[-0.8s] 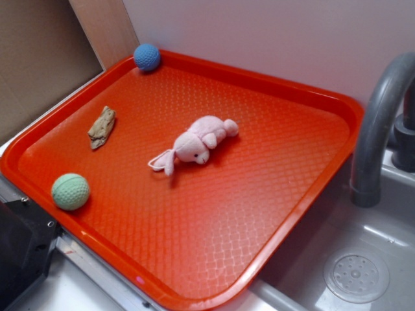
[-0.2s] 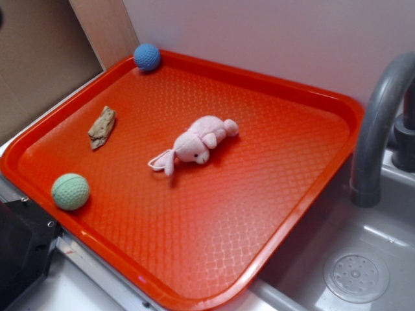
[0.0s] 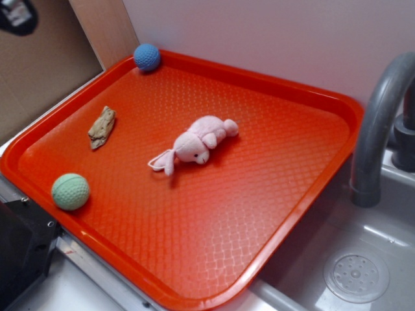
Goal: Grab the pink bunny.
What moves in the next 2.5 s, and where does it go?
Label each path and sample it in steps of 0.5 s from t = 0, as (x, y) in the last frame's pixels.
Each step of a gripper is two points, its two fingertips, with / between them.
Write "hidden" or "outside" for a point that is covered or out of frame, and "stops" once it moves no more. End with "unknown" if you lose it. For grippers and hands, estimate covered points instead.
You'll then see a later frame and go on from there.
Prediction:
pink plush bunny: (197, 141) (197, 141) (197, 141) (197, 141) (197, 141) (180, 130)
robot's right gripper: (1, 17)/(32, 26) (100, 57)/(138, 69) (149, 92)/(188, 108) (179, 132)/(210, 150) (186, 143)/(213, 161) (165, 111)/(187, 129)

